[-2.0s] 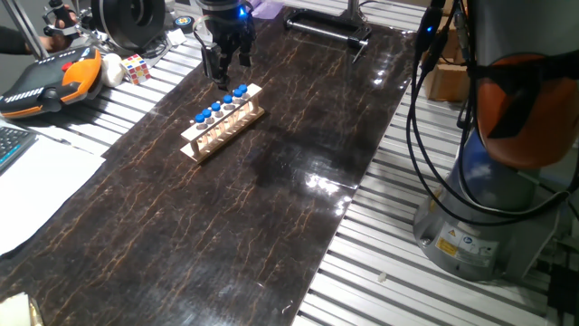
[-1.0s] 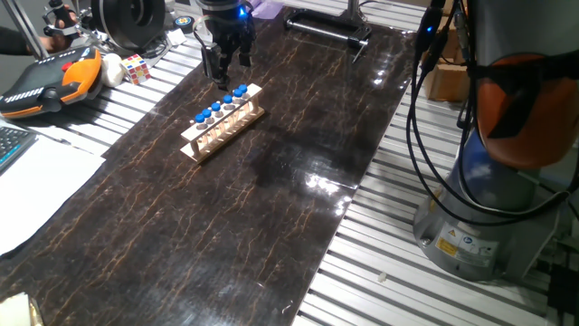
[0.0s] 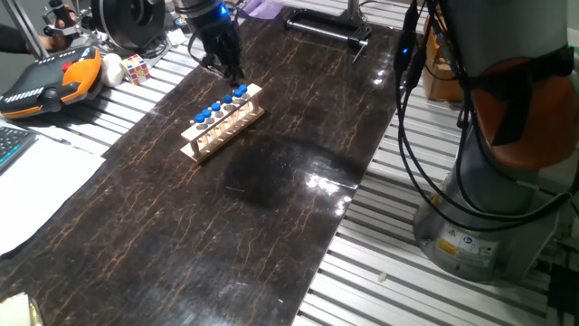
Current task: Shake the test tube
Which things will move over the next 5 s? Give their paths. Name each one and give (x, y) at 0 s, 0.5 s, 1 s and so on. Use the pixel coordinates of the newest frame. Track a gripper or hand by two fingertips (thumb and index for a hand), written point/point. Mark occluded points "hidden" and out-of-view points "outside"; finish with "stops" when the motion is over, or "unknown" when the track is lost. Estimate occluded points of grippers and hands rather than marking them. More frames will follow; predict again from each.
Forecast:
black robot gripper: (235, 84)/(242, 76) (235, 84)/(241, 76) (235, 84)/(241, 76) (235, 83)/(239, 74) (235, 83)/(239, 74) (235, 83)/(239, 74) (226, 81)/(231, 72) (222, 94)/(227, 79) (219, 98)/(225, 81) (218, 105)/(224, 87) (220, 108)/(226, 91)
human hand: (61, 24)/(74, 16) (61, 24)/(74, 16) (61, 23)/(73, 15) (38, 5)/(48, 2) (36, 7)/(46, 3) (36, 14)/(46, 10) (33, 14)/(42, 10) (36, 11)/(45, 5) (37, 14)/(46, 8) (37, 17)/(47, 12) (38, 18)/(48, 13)

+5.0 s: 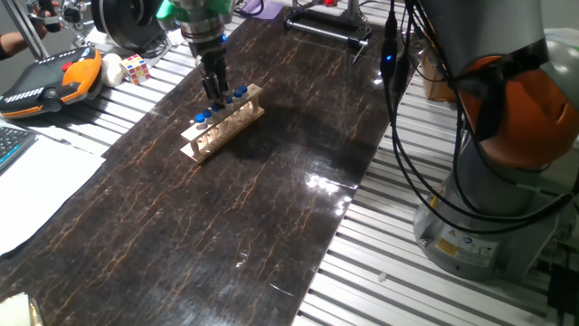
black robot gripper: (220, 108)/(226, 91) (220, 108)/(226, 91) (220, 102)/(227, 87) (221, 94)/(229, 82) (220, 91)/(230, 81) (210, 91)/(223, 82) (206, 90)/(221, 85) stops

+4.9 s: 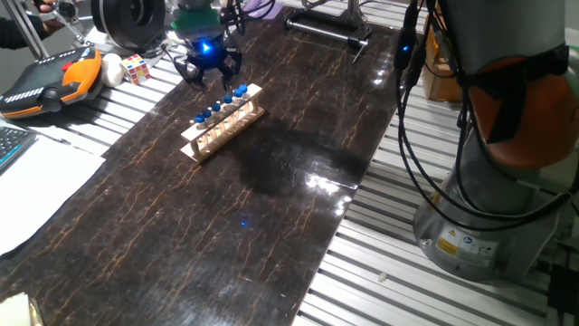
blue-capped test tube: (230, 113) (230, 113) (230, 113) (230, 113) (230, 113) (230, 113) (231, 113) (230, 110) (226, 99) (219, 81) (213, 71)
black robot gripper: (202, 90)/(228, 89) (208, 92)/(233, 94) (212, 93)/(235, 97) (214, 94)/(236, 100) (221, 98)/(235, 103) (226, 99)/(234, 105) (227, 97)/(234, 104) (225, 95)/(233, 101) (220, 81)/(228, 86) (213, 64)/(223, 68) (205, 51)/(217, 53)
human hand: (42, 12)/(52, 6) (47, 14)/(58, 6) (48, 14)/(59, 7) (49, 15)/(61, 9) (51, 16)/(63, 10) (52, 16)/(64, 10) (52, 15)/(64, 8) (52, 12)/(63, 5) (47, 5)/(57, 2) (42, 6)/(53, 5) (33, 3)/(45, 1)

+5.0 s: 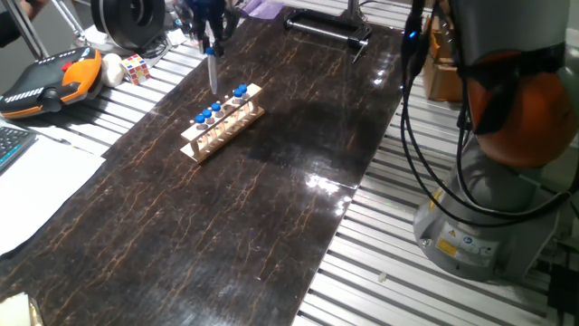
blue-capped test tube: (213, 71) (205, 66) (212, 56) (221, 45) (224, 48) (226, 57) (228, 67) (231, 69) (230, 69) (231, 75) (231, 76)
black robot gripper: (205, 51)/(217, 53) (198, 46)/(211, 46) (201, 38)/(215, 36) (207, 30)/(219, 25) (208, 34)/(218, 28) (210, 45)/(221, 38) (213, 56)/(223, 49) (215, 59)/(224, 53) (216, 60)/(225, 53) (217, 66)/(226, 58) (218, 66)/(227, 57)
human hand: (33, 3)/(45, 1) (32, 2)/(43, 1) outside outside outside outside outside outside (22, 5)/(33, 2) (21, 5)/(32, 2) outside

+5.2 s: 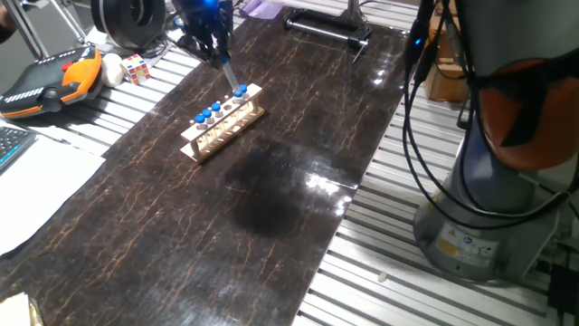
blue-capped test tube: (231, 76) (234, 70) (232, 74) (231, 81) (228, 79) (226, 74) (231, 72) (229, 73) (223, 77) (220, 70) (219, 76)

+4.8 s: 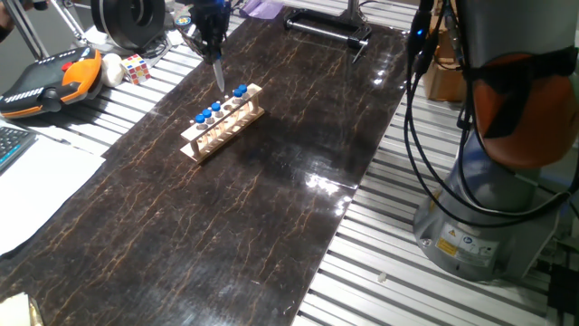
blue-capped test tube: (219, 72) (219, 81) (223, 86) (226, 93) (228, 98) (229, 102) (230, 105) (231, 106) (231, 110) stops
black robot gripper: (211, 62)/(220, 53) (213, 72)/(220, 62) (216, 77)/(223, 68) (220, 85)/(227, 75) (222, 89)/(229, 79) (224, 93)/(231, 83) (225, 96)/(232, 86) (225, 97)/(233, 87) (224, 98)/(233, 85) (220, 94)/(229, 83) (214, 88)/(223, 80)
human hand: (23, 4)/(33, 1) (27, 8)/(38, 4) (29, 9)/(40, 4) (31, 11)/(41, 5) (32, 13)/(42, 7) (34, 15)/(44, 10) (35, 16)/(46, 12) (35, 16)/(46, 13) (35, 16)/(46, 12) (33, 13)/(43, 8) (28, 9)/(38, 4)

